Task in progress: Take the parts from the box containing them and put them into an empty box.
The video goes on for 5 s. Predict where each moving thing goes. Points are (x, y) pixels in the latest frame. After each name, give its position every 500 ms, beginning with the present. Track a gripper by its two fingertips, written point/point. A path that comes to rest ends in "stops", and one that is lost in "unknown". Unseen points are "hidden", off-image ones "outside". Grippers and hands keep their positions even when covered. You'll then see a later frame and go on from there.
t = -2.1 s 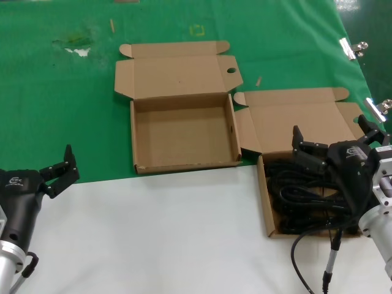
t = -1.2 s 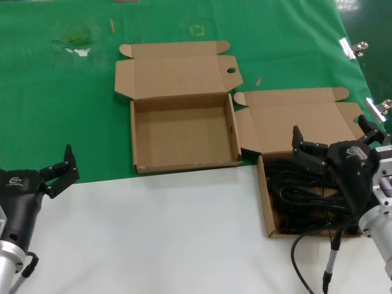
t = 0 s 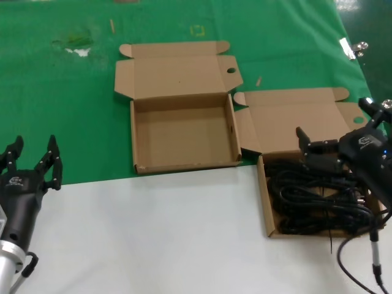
bundled black power cord: (326, 205) (326, 205) (326, 205) (326, 205) (326, 204) (326, 204) (325, 202) (320, 188) (307, 158) (250, 146) (194, 135)
robot's left gripper: (18, 139)/(53, 138) (29, 136)/(42, 136) (34, 136)/(38, 136) stops
robot's right gripper: (300, 130)/(360, 102) (313, 171)/(352, 117) (345, 227)/(358, 163) (354, 251)/(359, 187) (358, 236)/(364, 181) (356, 225)/(361, 183) (354, 211)/(357, 192) (353, 194)/(355, 185) (344, 146)/(346, 140) (280, 118)/(282, 113) (214, 127)/(215, 122)

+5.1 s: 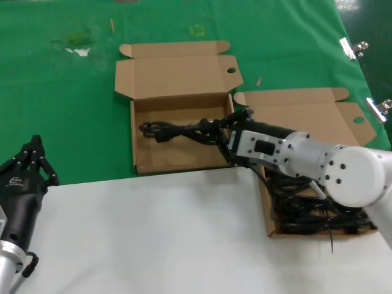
bundled black power cord: (183, 132) (187, 132) (190, 133) stops
robot's left gripper: (34, 136)/(38, 136) (34, 136)/(38, 136) (34, 136)/(38, 136) (34, 136)/(38, 136) (34, 136)/(38, 136) (34, 136)/(38, 136) (34, 136)/(38, 136) (31, 136)/(41, 136) (20, 138)/(50, 138) (8, 141)/(60, 141) outside/(67, 145)
robot's right gripper: (209, 130)/(210, 125) (209, 131)/(210, 126) (213, 132)/(215, 124) (218, 130)/(226, 107) (245, 120)/(269, 81) (265, 124)/(307, 73) (263, 123)/(308, 73) (261, 120)/(313, 74) (266, 116)/(323, 80) (276, 117)/(337, 90) (289, 122)/(352, 107)

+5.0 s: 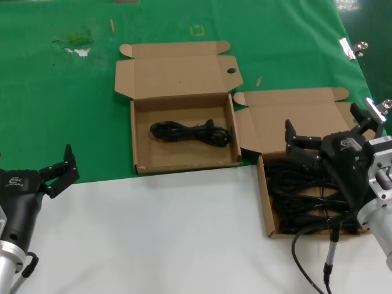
robot's right gripper: (289, 122)/(352, 107) (296, 128)/(359, 117) stops

